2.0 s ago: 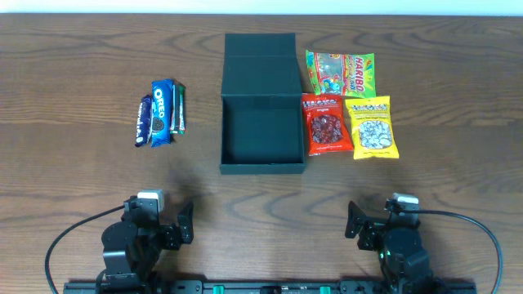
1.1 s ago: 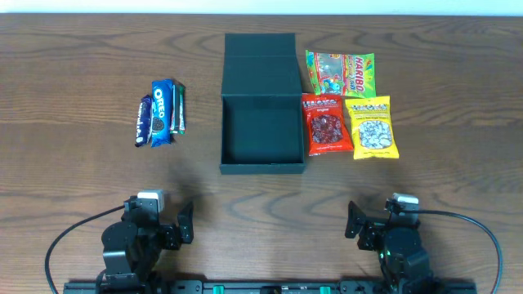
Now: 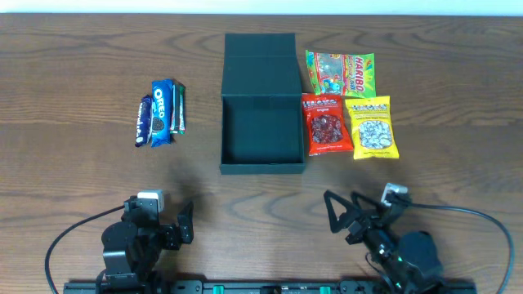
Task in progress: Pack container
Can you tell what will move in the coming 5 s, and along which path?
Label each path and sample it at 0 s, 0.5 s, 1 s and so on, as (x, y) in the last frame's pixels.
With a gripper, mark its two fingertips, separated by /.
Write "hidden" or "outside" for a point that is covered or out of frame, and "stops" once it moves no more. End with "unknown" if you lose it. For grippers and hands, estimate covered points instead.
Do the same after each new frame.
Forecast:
green Haribo candy bag: (341, 74) (341, 74) (341, 74) (341, 74) (341, 73) (338, 72) (326, 70) (330, 93) (332, 99) stops
right gripper: (327, 192)/(355, 194) (347, 149)/(387, 153) (334, 69)/(365, 69) (326, 78)/(362, 79) (323, 84)/(355, 84) (331, 80)/(347, 81) (342, 69)/(351, 73) (323, 77)/(338, 94) (332, 89)/(342, 106) (354, 96)/(361, 114) (340, 113)/(348, 128)

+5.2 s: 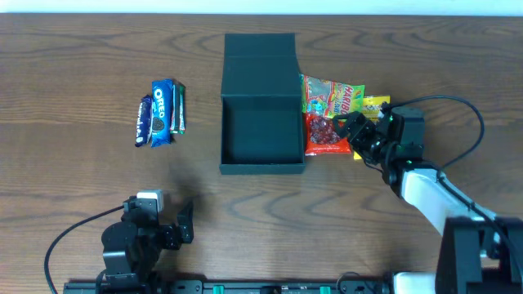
green Haribo candy bag: (332, 97) (330, 90) (326, 80) (303, 71) (241, 122) (251, 122) (244, 125) (263, 118) (261, 123) (259, 127) (259, 127)
right gripper: (334, 119)/(342, 133) (334, 100)/(342, 114) (331, 76)/(337, 88) (310, 52)/(312, 56) (252, 100)/(253, 104) (245, 108)/(246, 112) (243, 103)/(244, 107) (278, 77)/(282, 82) (281, 82)/(287, 94) (285, 88)/(292, 105) (270, 115)/(277, 133)

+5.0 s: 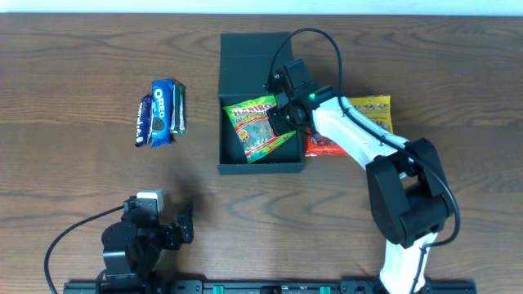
left gripper: (132, 198)/(191, 202) (132, 198)/(191, 202) (132, 198)/(191, 202) (123, 190)/(186, 188) (112, 162)/(184, 155) (170, 106)/(212, 110) (237, 84)/(249, 97) (245, 98)/(253, 113) (239, 113)/(248, 129) (251, 114)/(260, 135) (251, 118)/(258, 138)
right gripper: (270, 115)/(277, 133) (274, 104)/(282, 121) (300, 77)/(312, 95) (321, 69)/(335, 88) (320, 68)/(335, 88) (319, 66)/(334, 87) (334, 61)/(347, 83) (339, 59)/(353, 82) (337, 60)/(353, 82) (336, 62)/(353, 84) (336, 67)/(353, 87)

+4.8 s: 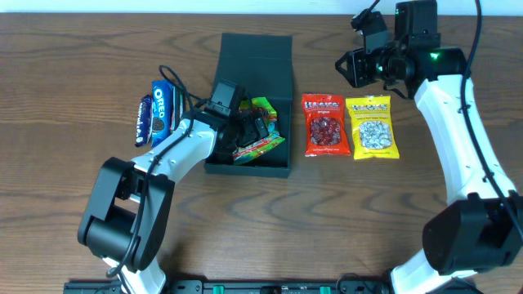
green Haribo candy bag: (253, 129) (261, 125) (264, 119) (265, 118) (265, 118) (265, 118) (264, 119) (262, 121) stops
dark box with hinged lid: (252, 107) (254, 105) (263, 98) (265, 96) stops
left gripper: (254, 115)/(263, 136) (246, 123)/(250, 142) (251, 88)/(262, 94) (224, 75)/(236, 80) (194, 95)/(203, 98) (211, 116)/(217, 117) (218, 117)/(224, 116) (220, 117)/(226, 116) (214, 115)/(222, 114) (187, 105)/(203, 105) (160, 96)/(183, 96)
right gripper: (336, 65)/(353, 86) (336, 69)/(354, 88) (337, 69)/(354, 88) (327, 75)/(342, 93) (299, 89)/(310, 107) (274, 108)/(280, 125) (274, 115)/(280, 133) (269, 121)/(276, 139) (266, 118)/(273, 137) (288, 94)/(295, 111) (310, 69)/(317, 85)

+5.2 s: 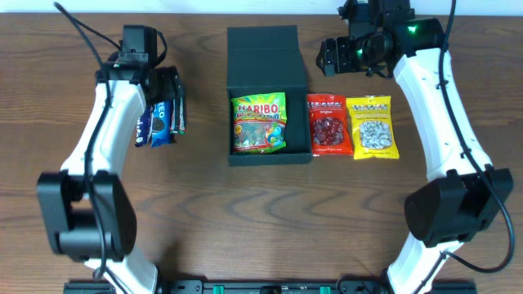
blue Oreo pack: (161, 113) (161, 113) (162, 113) (196, 114) (238, 117) (280, 119) (294, 122) stops
left gripper: (150, 92)/(176, 92) (149, 108)/(173, 109) (151, 114)/(175, 114) (185, 115)/(208, 116) (228, 115)/(249, 118) (271, 114)/(289, 120) (278, 110)/(308, 115) (267, 90)/(292, 95) (192, 74)/(215, 78) (162, 74)/(182, 74) (159, 74)/(179, 73)
right gripper: (319, 60)/(326, 74) (318, 59)/(326, 74) (318, 57)/(326, 73) (339, 54)/(346, 68) (365, 49)/(372, 63) (391, 45)/(397, 57) (396, 45)/(402, 58) (395, 45)/(402, 58) (395, 45)/(401, 58) (380, 68)/(386, 80) (374, 84)/(380, 95)

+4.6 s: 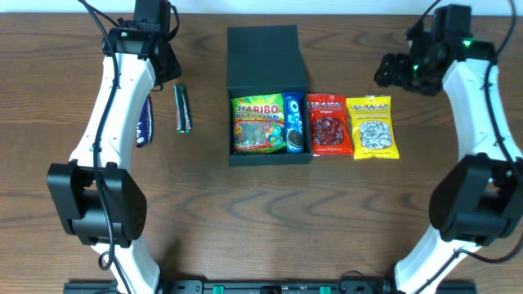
yellow candy bag: (372, 127) (374, 126) (376, 124) (378, 123) (330, 93) (273, 102) (254, 122) (252, 126) stops
left gripper: (159, 74)/(178, 73) (159, 74)/(179, 73) (160, 74)/(180, 73) (161, 74)/(181, 73) (155, 71)/(175, 70) (147, 69)/(166, 67) stops
right gripper: (377, 74)/(382, 85) (374, 86)/(380, 97) (371, 98)/(377, 109) (368, 109)/(374, 121) (325, 82)/(330, 96) (265, 90)/(269, 104) (245, 99)/(249, 114) (248, 97)/(252, 112) (248, 112)/(253, 128) (252, 113)/(259, 130) (255, 114)/(265, 131)

